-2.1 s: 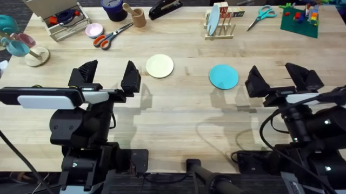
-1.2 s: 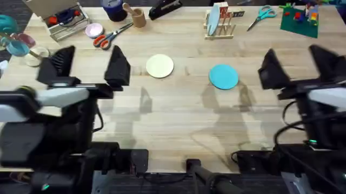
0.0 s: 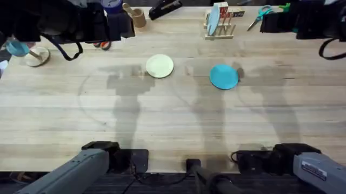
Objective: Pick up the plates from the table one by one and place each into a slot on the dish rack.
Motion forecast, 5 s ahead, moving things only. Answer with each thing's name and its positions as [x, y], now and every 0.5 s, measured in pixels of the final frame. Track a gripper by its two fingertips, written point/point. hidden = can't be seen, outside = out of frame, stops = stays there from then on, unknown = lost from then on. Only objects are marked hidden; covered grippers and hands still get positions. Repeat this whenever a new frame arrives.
robot's left gripper: [91, 36]/[124, 32] [117, 29]/[117, 29] [142, 34]/[142, 34] [148, 50]/[148, 50] [154, 62]/[154, 62] stops
robot's right gripper: [266, 25]/[300, 24] [266, 25]/[300, 24] [266, 25]/[300, 24] [266, 25]/[300, 24] [266, 25]/[300, 24] [266, 25]/[300, 24] [262, 25]/[294, 26] [206, 37]/[227, 43] [173, 52]/[192, 57] [164, 55]/[181, 61] [160, 54]/[177, 62]

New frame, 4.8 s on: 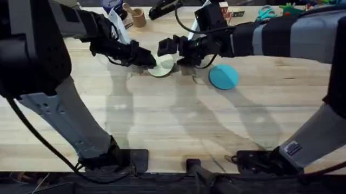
cream plate: [161, 64] [161, 64] [159, 63] [168, 55] [184, 42] [208, 28] [244, 14] [256, 3] [252, 1] [243, 3] [234, 3]
robot's left gripper: [155, 62]/[155, 62] [155, 62]/[155, 62] [154, 62]/[154, 62] [153, 61]/[153, 61] [146, 47]/[146, 47] [153, 43]/[153, 43] [151, 39]/[175, 52] [148, 38]/[176, 53] [148, 38]/[176, 53] [148, 38]/[175, 53] [147, 42]/[174, 56]
robot's right gripper: [160, 55]/[178, 62] [157, 55]/[174, 64] [165, 65]/[167, 65] [165, 61]/[165, 61] [181, 41]/[181, 41] [223, 40]/[223, 40] [266, 12]/[267, 12] outside outside outside outside

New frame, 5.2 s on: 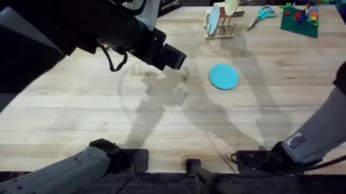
cream plate: [232, 3] [227, 11] [222, 19] stops
robot's left gripper: [147, 42]/[174, 56] [147, 42]/[174, 56] [147, 42]/[174, 56] [147, 42]/[174, 56] [147, 42]/[174, 56] [147, 40]/[175, 55] [147, 40]/[175, 55] [160, 40]/[187, 54] [191, 40]/[194, 40] [218, 40]/[218, 40] [223, 63]/[223, 63]
robot's right gripper: outside [234, 4]/[234, 4] [230, 10]/[230, 10] [228, 13]/[229, 13] [224, 13]/[233, 13] outside outside [297, 29]/[345, 30] [299, 65]/[338, 77] [295, 65]/[332, 76] [294, 64]/[330, 76]

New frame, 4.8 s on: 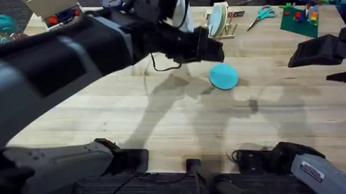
robot's left gripper: [221, 57]/[221, 57] [222, 71]/[222, 71] [220, 76]/[220, 76] [219, 76]/[219, 76] [219, 80]/[219, 80] stops
robot's right gripper: [294, 64]/[330, 76] [294, 64]/[330, 76] [294, 64]/[330, 76] [293, 64]/[329, 76] [290, 65]/[326, 75] [284, 62]/[317, 70] [249, 63]/[269, 69] [233, 68]/[247, 74] [225, 70]/[237, 76] [225, 73]/[229, 75] [227, 73]/[227, 73]

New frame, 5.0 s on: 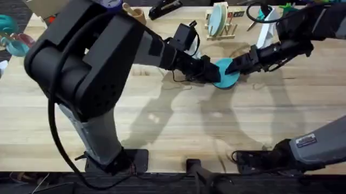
teal plate: [225, 73] [230, 64] [255, 27] [253, 13] [251, 0] [251, 0] [254, 0] [243, 0] [238, 8] [236, 12] [239, 7]
robot's left gripper: [219, 79]/[219, 79] [208, 71]/[208, 71] [182, 64]/[182, 64] [149, 48]/[177, 56] stops
robot's right gripper: [227, 73]/[227, 73] [233, 65]/[233, 65] [259, 28]/[259, 28] outside outside outside outside outside [241, 4]/[241, 4] [239, 8]/[239, 8] [244, 3]/[244, 3]

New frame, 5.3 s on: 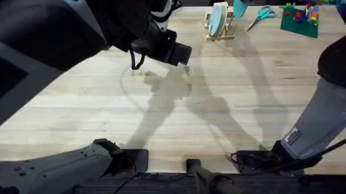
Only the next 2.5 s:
teal plate: [241, 4] [239, 3] [234, 10] [231, 16] [227, 20] [227, 20]
robot's right gripper: outside outside [237, 9]/[237, 9] [235, 11]/[235, 11] [234, 11]/[237, 11] [236, 8]/[240, 8]

